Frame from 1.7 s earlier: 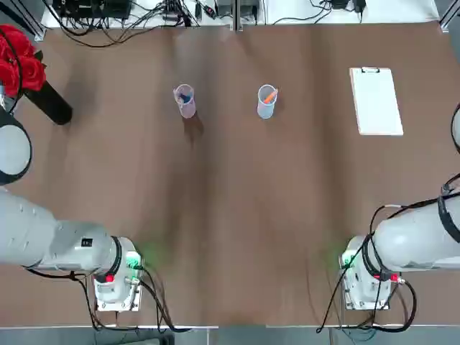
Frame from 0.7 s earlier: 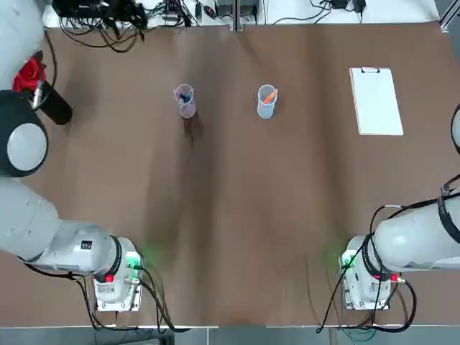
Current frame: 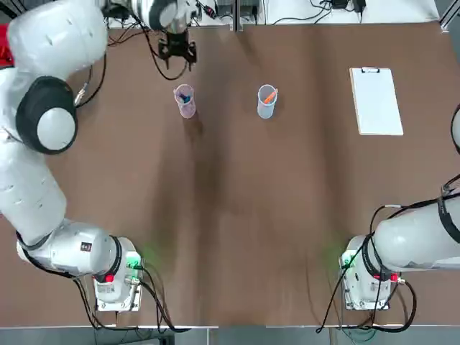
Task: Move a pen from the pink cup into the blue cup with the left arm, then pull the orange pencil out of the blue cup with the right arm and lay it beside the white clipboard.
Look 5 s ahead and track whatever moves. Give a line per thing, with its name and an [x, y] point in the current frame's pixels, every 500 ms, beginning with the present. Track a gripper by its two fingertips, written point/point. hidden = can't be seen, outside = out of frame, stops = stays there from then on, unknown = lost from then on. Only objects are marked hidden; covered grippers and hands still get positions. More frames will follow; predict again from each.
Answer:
left gripper: [168, 69]/[190, 70] [175, 76]/[193, 78] [181, 84]/[196, 86] [185, 90]/[197, 92] [185, 93]/[196, 95] [187, 93]/[195, 95] [188, 92]/[193, 93] [187, 90]/[193, 91] [187, 88]/[193, 89] stops

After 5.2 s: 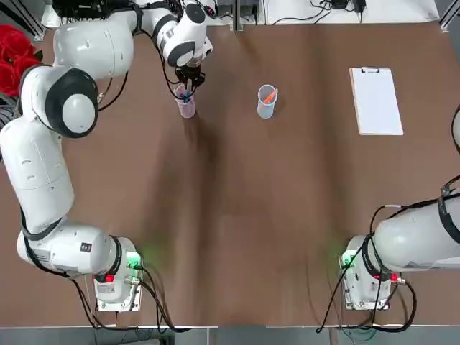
blue pen: [187, 96] [186, 90] [188, 75] [218, 66] [243, 69] [260, 75] [266, 93] [266, 101] stops
left gripper: [187, 87]/[193, 88] [186, 81]/[191, 82] [185, 65]/[191, 65] [213, 55]/[219, 55] [238, 59]/[244, 58] [255, 65]/[261, 64] [264, 81]/[270, 80] [256, 70]/[268, 68] [208, 44]/[228, 44] [152, 16]/[180, 18] outside
right gripper: outside outside outside outside outside outside outside outside outside [346, 9]/[367, 17] [290, 55]/[307, 61]

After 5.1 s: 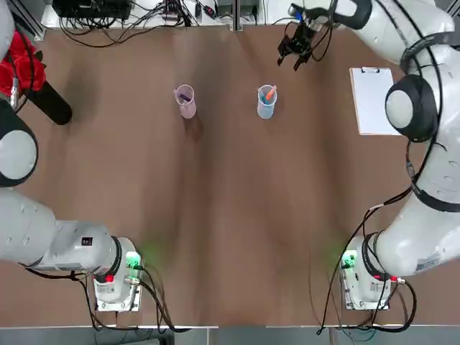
orange pencil: [268, 98] [268, 98] [268, 98] [268, 98] [268, 98] [268, 98] [268, 98] [269, 93] [290, 83] [322, 76] [340, 93]
right gripper: [279, 65]/[295, 70] [272, 80]/[287, 85] [273, 87]/[284, 91] [273, 86]/[282, 90] [272, 88]/[279, 91] [273, 88]/[278, 91] [273, 88]/[277, 90] [274, 83]/[278, 85] [295, 69]/[299, 71] [327, 59]/[331, 61] [343, 77]/[347, 78]

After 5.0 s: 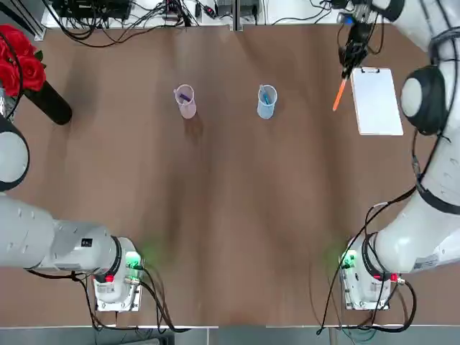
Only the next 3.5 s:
right gripper: [343, 77]/[347, 78] [338, 79]/[343, 81] [334, 82]/[338, 83] [331, 83]/[335, 84] [329, 81]/[336, 80] [336, 59]/[351, 57] [349, 30]/[369, 29] outside

